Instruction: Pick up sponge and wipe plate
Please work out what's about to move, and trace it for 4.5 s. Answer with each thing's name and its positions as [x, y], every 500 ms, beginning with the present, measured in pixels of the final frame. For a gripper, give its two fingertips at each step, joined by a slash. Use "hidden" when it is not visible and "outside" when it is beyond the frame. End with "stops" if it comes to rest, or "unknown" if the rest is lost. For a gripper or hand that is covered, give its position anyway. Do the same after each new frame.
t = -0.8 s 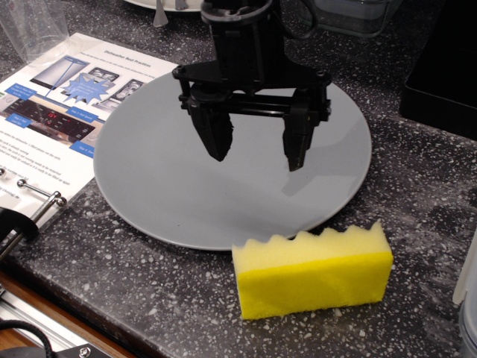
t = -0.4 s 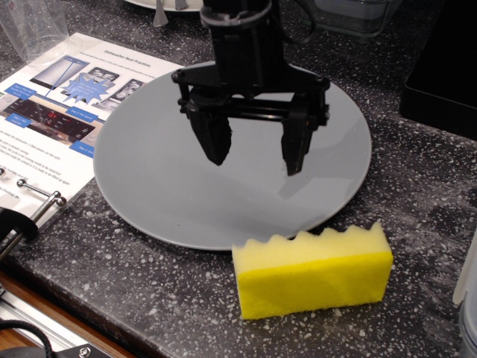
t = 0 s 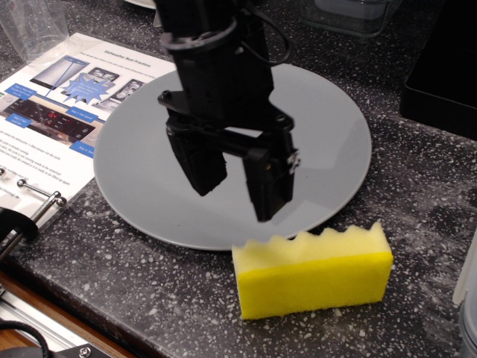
yellow sponge: [312, 273] [312, 273] [309, 260] [300, 228] [292, 196] [278, 165] [244, 138] [214, 116] [187, 109] [150, 95]
gray plate: [232, 154] [232, 154] [232, 154] [232, 154] [232, 154] [231, 153] [226, 145] [221, 139] [210, 135] [198, 131]
black robot gripper: [203, 195]/[264, 221] [221, 219]/[275, 265] [233, 227]/[280, 279] [240, 209]/[276, 246] [246, 191]/[272, 214] [243, 171]/[262, 182] [209, 142]/[225, 151] [178, 120]/[193, 128] [154, 115]/[168, 123] [119, 97]/[133, 104]

